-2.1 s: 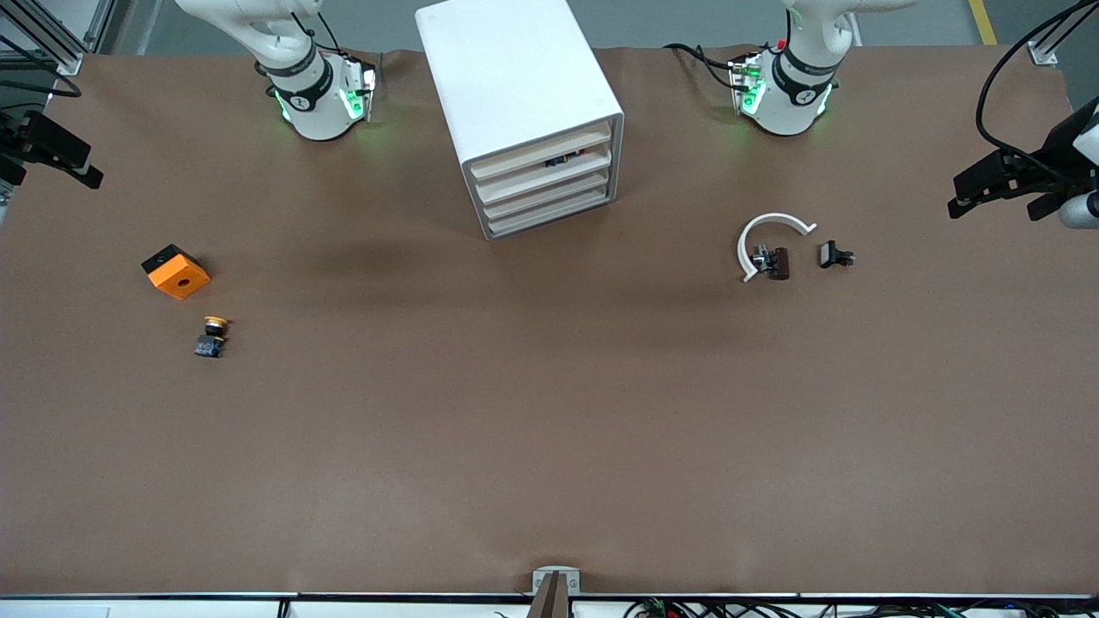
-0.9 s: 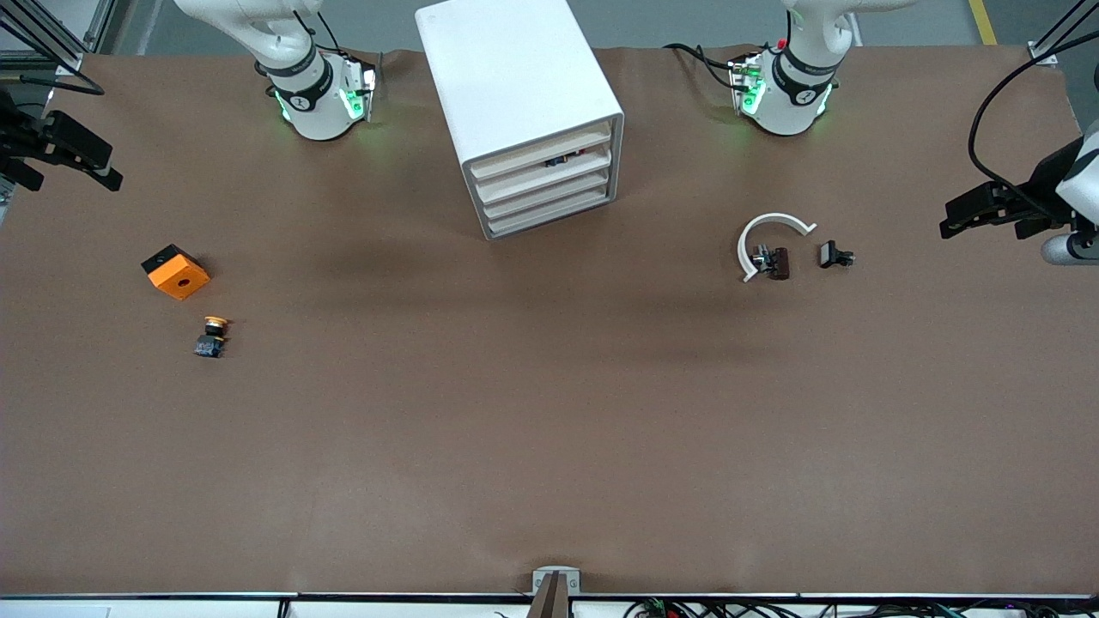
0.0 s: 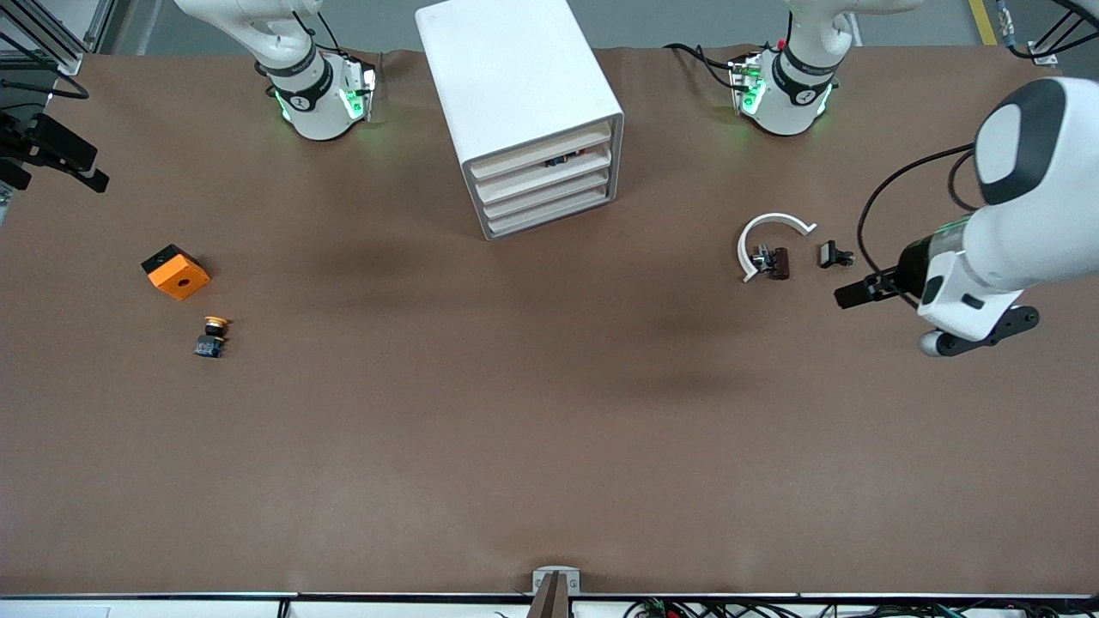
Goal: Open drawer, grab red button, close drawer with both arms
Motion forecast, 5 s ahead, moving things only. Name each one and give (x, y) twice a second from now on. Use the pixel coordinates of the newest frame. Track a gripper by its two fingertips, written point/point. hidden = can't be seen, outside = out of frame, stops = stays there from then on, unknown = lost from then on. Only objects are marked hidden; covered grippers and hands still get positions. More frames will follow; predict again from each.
robot's left gripper: (839, 299)/(893, 280) (776, 325)/(821, 293) (756, 336)/(785, 290) (710, 325)/(724, 276) (679, 279)/(692, 234) (655, 243)/(671, 202) (658, 221)/(671, 184) (641, 216)/(653, 183) (622, 213)/(633, 183) (612, 205)/(619, 177) (605, 199)/(607, 173)

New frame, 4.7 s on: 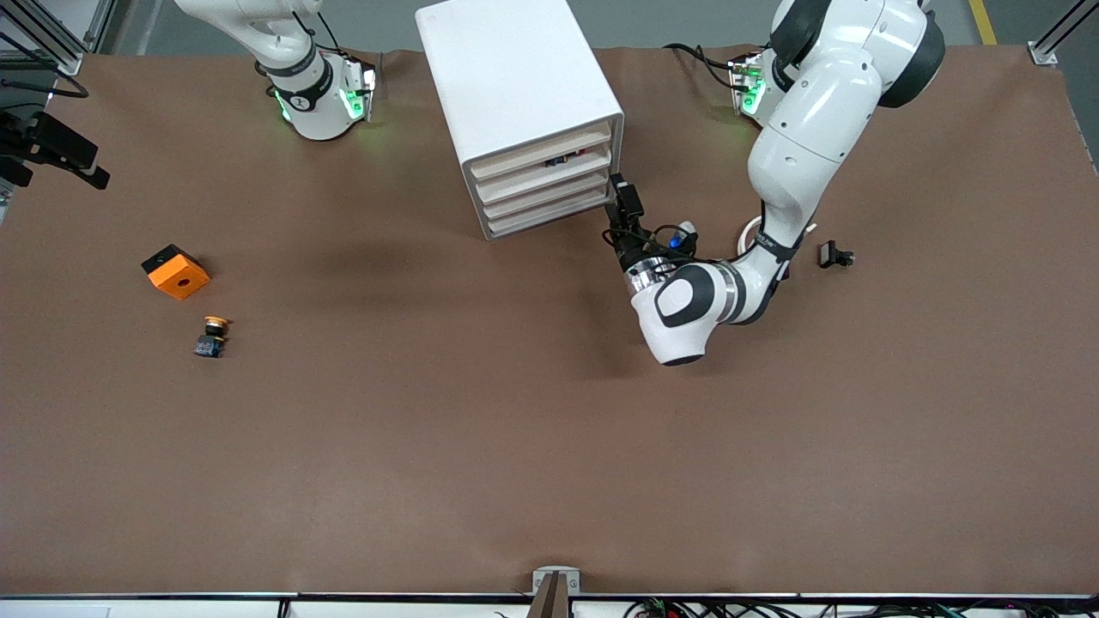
white drawer: (529, 144) (529, 144) (529, 144) (529, 144) (529, 144) (529, 144) (530, 146) (536, 157) (547, 178) (556, 196) (560, 204)
red push button: (563, 160) (563, 160) (563, 160) (563, 160) (563, 160) (563, 160) (565, 161) (573, 170) (584, 190) (594, 208) (598, 216)
robot's left gripper: (609, 202)/(614, 174) (604, 195)/(607, 169) (600, 179)/(603, 159) (595, 173)/(598, 154) (591, 169)/(593, 150) (592, 161)/(593, 153) (595, 161)/(595, 157) (601, 172)/(602, 168) (616, 202)/(616, 197) (625, 219)/(625, 215) (629, 226)/(629, 222)
robot's right gripper: (32, 180)/(104, 183) (32, 180)/(104, 183) (31, 181)/(103, 184) (29, 182)/(101, 185) (21, 183)/(92, 188) (26, 189)/(96, 193) (60, 229)/(125, 233) (60, 247)/(125, 254) (108, 240)/(162, 265) (246, 212)/(286, 255) (357, 170)/(391, 218)

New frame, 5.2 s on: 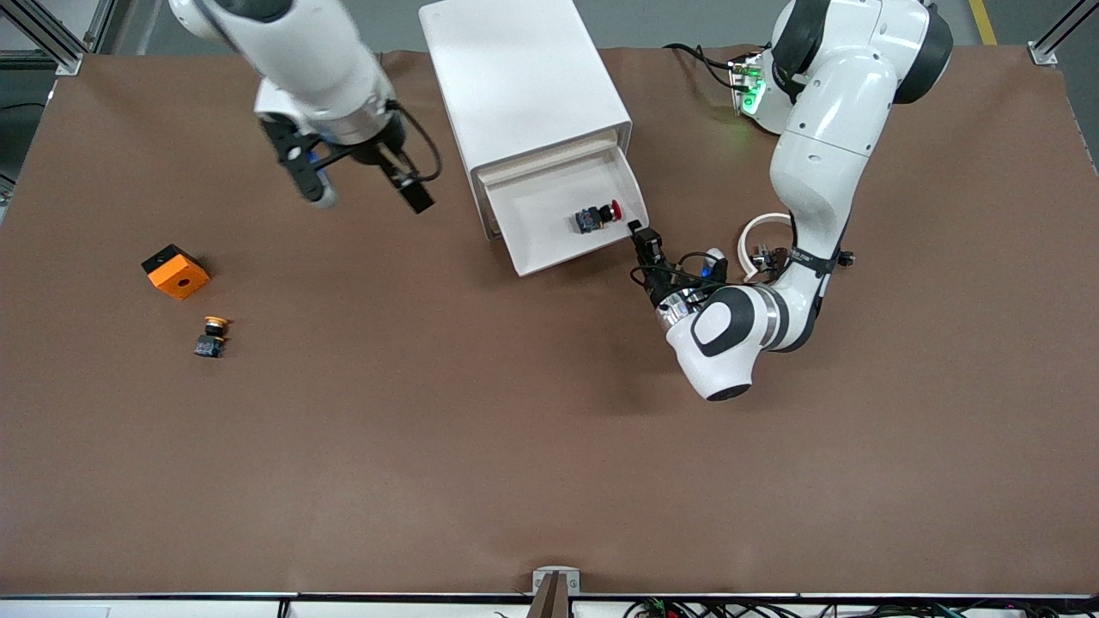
robot's left gripper: (632, 228)/(632, 221) (638, 244)/(636, 219) (627, 243)/(625, 213) (615, 242)/(616, 211) (633, 244)/(639, 208) (668, 249)/(681, 208) (725, 269)/(756, 232) (760, 341)/(801, 312) (759, 396)/(799, 367) (763, 407)/(804, 379) (766, 407)/(810, 382)
robot's right gripper: (395, 154)/(426, 203) (499, 149)/(525, 196) (548, 157)/(568, 203) (565, 175)/(583, 219) (571, 182)/(589, 226) (570, 186)/(587, 230) (573, 195)/(589, 239) (575, 205)/(590, 248) (576, 203)/(593, 246) (581, 204)/(596, 241) (581, 201)/(595, 232)

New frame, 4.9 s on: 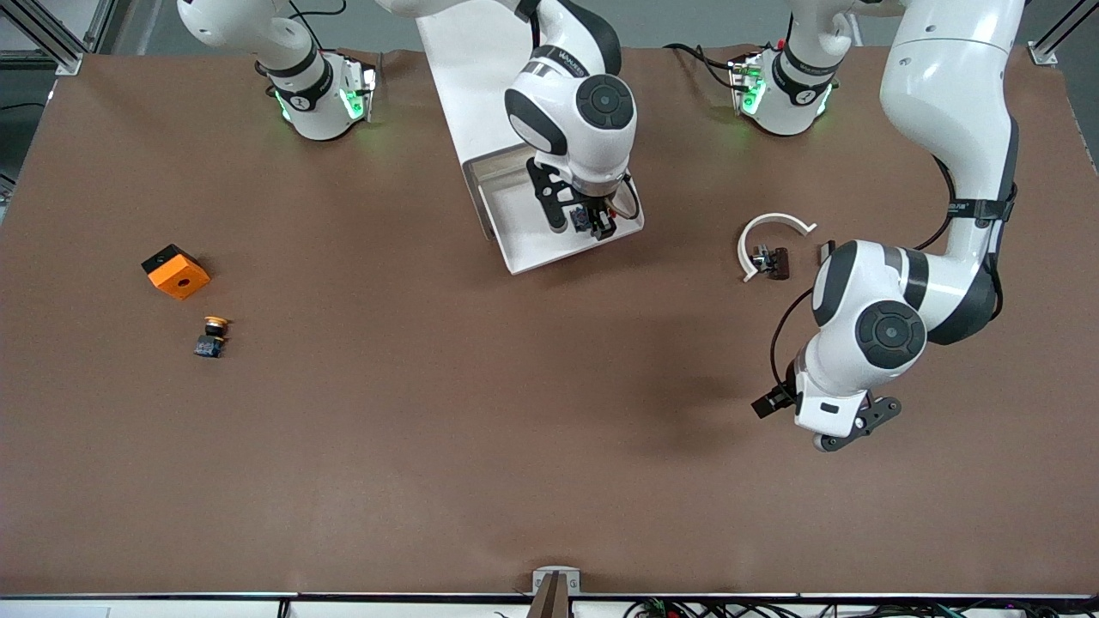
red push button: (594, 215) (591, 213) (588, 212) (550, 231) (487, 271) (382, 295) (300, 304) (294, 311) (287, 317) (277, 320) (266, 324)
robot's left gripper: (765, 407)/(808, 381) (780, 409)/(826, 386) (782, 409)/(829, 387) (776, 398)/(821, 377) (742, 385)/(784, 359) (698, 371)/(741, 347) (650, 349)/(693, 325) (605, 314)/(650, 292) (580, 292)/(625, 273) (569, 268)/(613, 251) (556, 245)/(600, 227)
robot's right gripper: (582, 201)/(595, 233) (581, 204)/(591, 228) (584, 207)/(593, 225) (531, 221)/(547, 238) (469, 266)/(489, 279) (377, 297)/(400, 306) (284, 308)/(307, 314) (282, 316)/(303, 322) (276, 317)/(297, 322) (265, 319)/(285, 324) (257, 326)/(276, 331)

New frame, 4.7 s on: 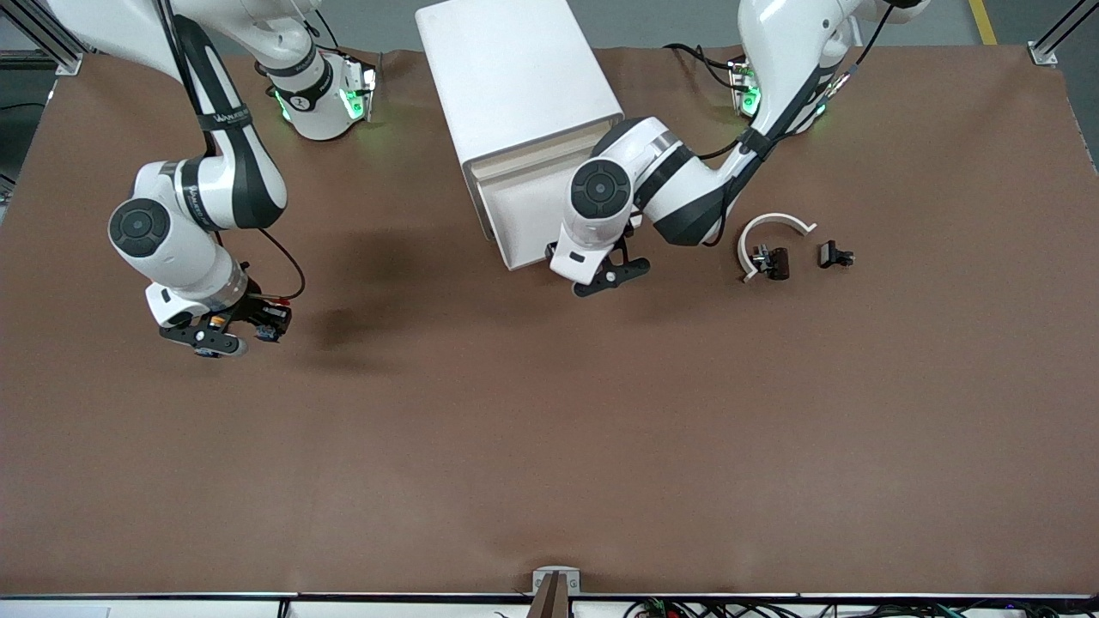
white drawer: (556, 199) (549, 184) (541, 169) (535, 156) (529, 144) stops
red push button: (273, 321) (261, 326) (249, 330) (250, 333) stops
robot's left gripper: (564, 257)/(608, 240) (553, 239)/(596, 221) (537, 221)/(580, 205) (527, 206)/(570, 191) (519, 199)/(562, 185) (513, 193)/(557, 180) (508, 198)/(553, 184) (546, 257)/(591, 238) (618, 307)/(665, 289) (724, 329)/(775, 316) (840, 320)/(895, 314)
robot's right gripper: (260, 324)/(280, 328) (257, 325)/(276, 330) (236, 334)/(255, 337) (239, 336)/(257, 339) (246, 340)/(264, 343) (246, 340)/(264, 343) (235, 339)/(265, 345) (220, 344)/(264, 352) (196, 337)/(245, 345) (164, 306)/(218, 316) (122, 261)/(182, 269)

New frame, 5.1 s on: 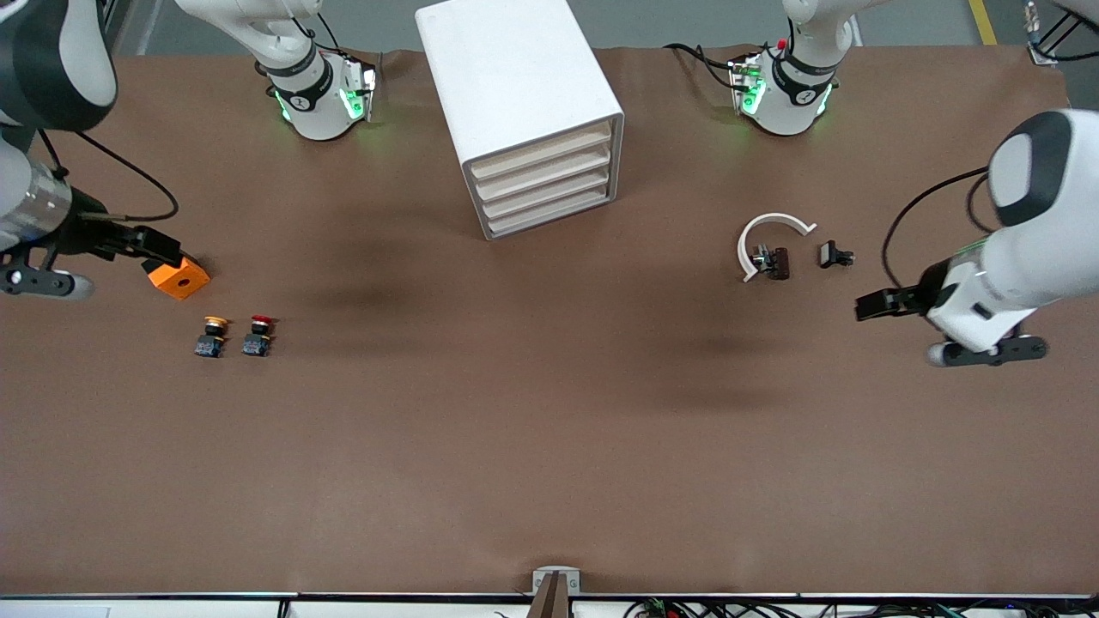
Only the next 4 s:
robot's left gripper: (860, 315)/(917, 310) (949, 277)/(1015, 274) (960, 266)/(1029, 262) (954, 266)/(1023, 263) (949, 267)/(1019, 264) (947, 266)/(1018, 264) (953, 261)/(1026, 259) (963, 235)/(1038, 234) (964, 231)/(1040, 230)
robot's right gripper: (115, 254)/(176, 262) (99, 237)/(163, 244) (71, 225)/(139, 233) (25, 195)/(98, 205) (31, 180)/(101, 188) (43, 169)/(112, 176) (47, 168)/(115, 175) (38, 168)/(109, 172) (37, 168)/(109, 170)

